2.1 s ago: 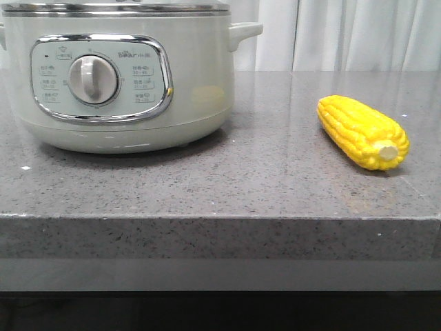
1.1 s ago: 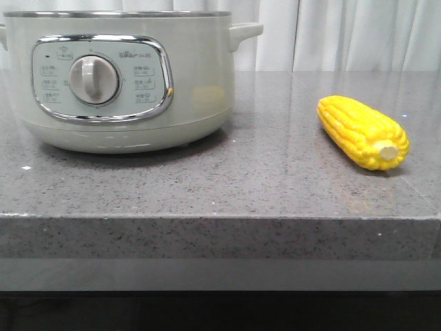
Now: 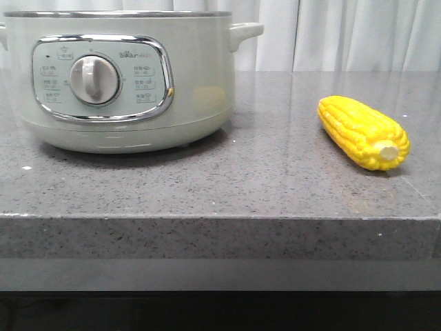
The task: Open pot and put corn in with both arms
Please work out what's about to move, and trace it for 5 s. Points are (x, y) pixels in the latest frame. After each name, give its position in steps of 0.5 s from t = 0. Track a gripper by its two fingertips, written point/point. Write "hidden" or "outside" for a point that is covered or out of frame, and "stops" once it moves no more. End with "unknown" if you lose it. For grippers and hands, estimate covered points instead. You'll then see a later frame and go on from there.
yellow corn cob: (361, 132) (364, 126) (366, 120) hidden hidden hidden hidden hidden hidden hidden hidden
right gripper: outside outside (333, 122)/(390, 114) (287, 100)/(342, 94) (210, 62)/(263, 59) (134, 25)/(184, 25) outside outside outside outside outside

